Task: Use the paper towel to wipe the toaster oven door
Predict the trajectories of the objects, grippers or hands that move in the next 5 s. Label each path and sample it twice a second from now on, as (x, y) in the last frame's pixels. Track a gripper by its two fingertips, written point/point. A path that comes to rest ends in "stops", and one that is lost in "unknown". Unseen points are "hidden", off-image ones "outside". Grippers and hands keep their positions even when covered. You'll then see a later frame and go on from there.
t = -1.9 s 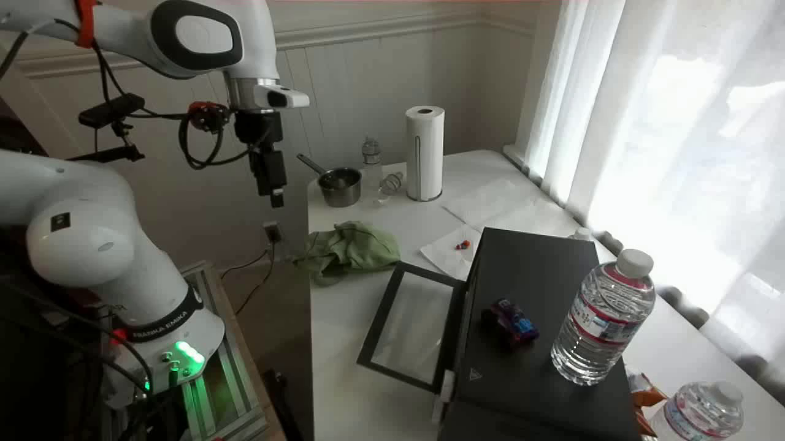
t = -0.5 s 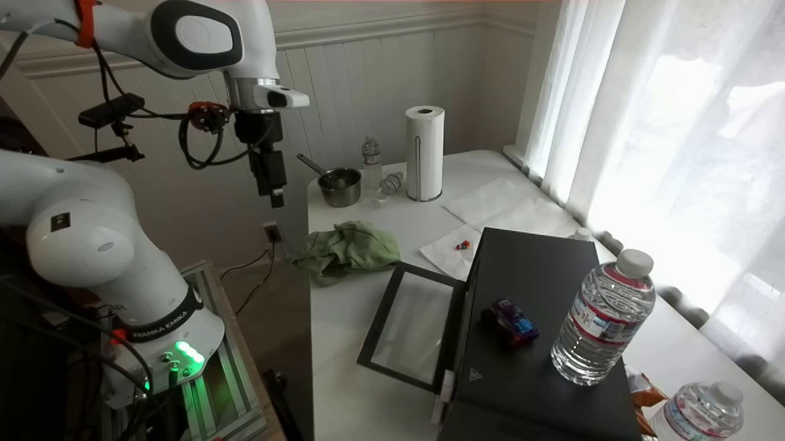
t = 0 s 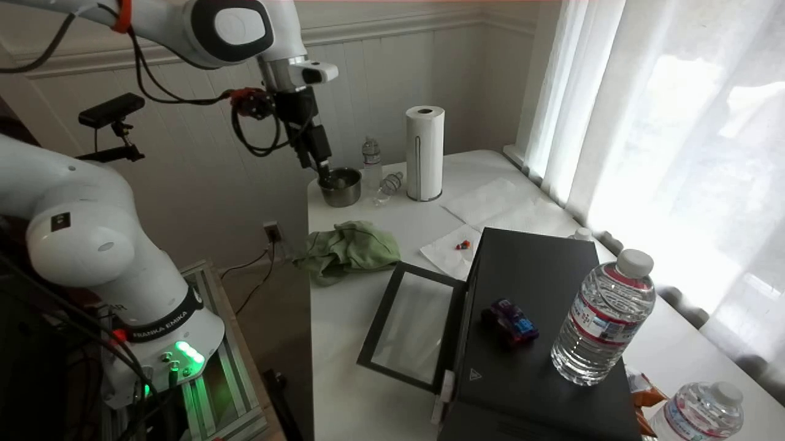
gripper: (326, 176)/(309, 168) (396, 153)/(374, 145) (448, 155)/(425, 145) (456, 156)/(433, 146) (461, 169)/(443, 157) (474, 186)/(458, 173) (482, 202)/(466, 188) (482, 209)/(468, 195) (481, 212)/(469, 201) (478, 210)/(471, 204) (477, 206)/(477, 206)

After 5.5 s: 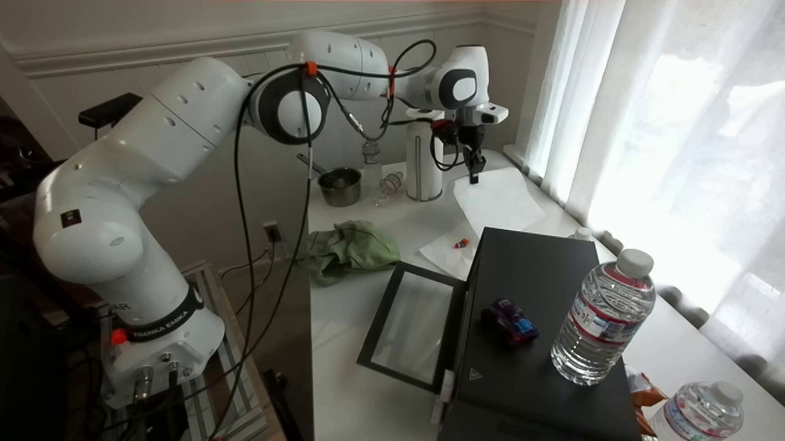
white paper towel sheet: (498, 203) (485, 199) (480, 190) (471, 183) (430, 203) (389, 232) (385, 233) (392, 248) (400, 266) (407, 283) (410, 286)
gripper: (475, 183)/(475, 183) (469, 170)/(469, 170) (461, 155)/(461, 155) (448, 153)/(448, 152) (405, 176)/(405, 176) (359, 202)/(360, 202) (358, 202)/(358, 202) (364, 219)/(364, 219) (373, 254)/(373, 254) (399, 276)/(399, 276) (406, 284)/(407, 284)

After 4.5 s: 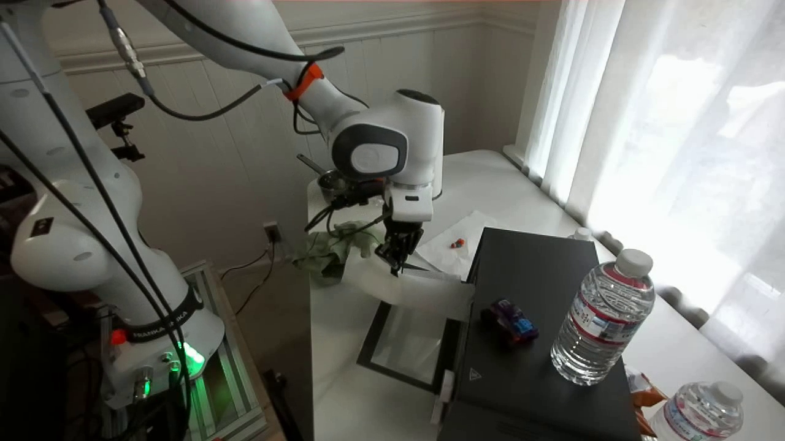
white paper towel sheet: (407, 283) (409, 286) (414, 283) (417, 282) (413, 290) (404, 306) (390, 336) (389, 346) (394, 336) (400, 311) (399, 285)
gripper: (397, 275)/(397, 274) (406, 284)/(406, 284) (410, 282)/(410, 282) (415, 287)/(416, 287) (408, 298)/(408, 298) (404, 315)/(405, 315) (395, 343)/(395, 342) (393, 365)/(393, 365) (400, 346)/(401, 346) (406, 321)/(407, 320) (404, 295)/(404, 295)

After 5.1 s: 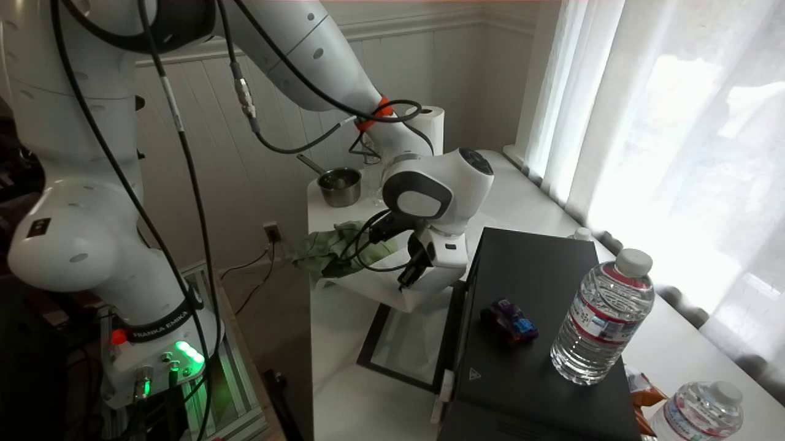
white paper towel sheet: (399, 282) (402, 276) (414, 280) (413, 300) (399, 329) (389, 340) (393, 312) (390, 283) (394, 262) (426, 230) (449, 217)
gripper: (403, 292)/(403, 292) (411, 285)/(411, 285) (432, 288)/(432, 287) (435, 311)/(435, 311) (414, 339)/(414, 339) (390, 353)/(391, 353) (389, 325)/(390, 325) (394, 294)/(395, 294) (405, 267)/(405, 267) (430, 207)/(430, 206) (436, 191)/(436, 191)

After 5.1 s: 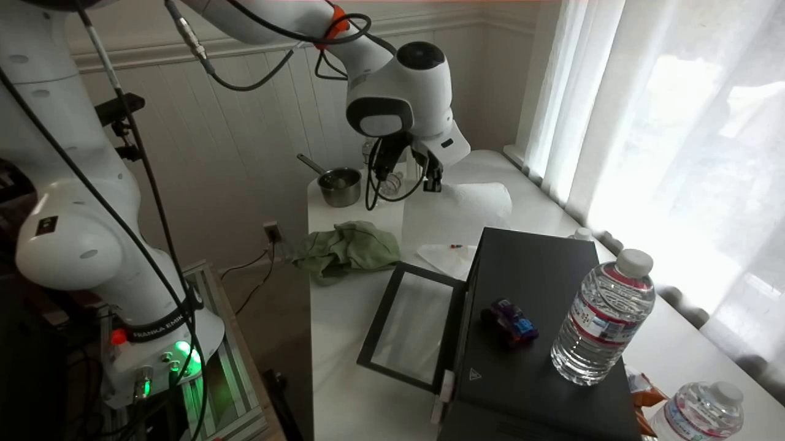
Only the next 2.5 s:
white paper towel sheet: (454, 216) (462, 224) (471, 232) (462, 244) (456, 250) (456, 250)
gripper: (436, 191)/(437, 191) (453, 184)/(453, 184) (466, 198)/(466, 198) (473, 205)/(474, 195) (470, 196)/(471, 172) (450, 199)/(448, 172)

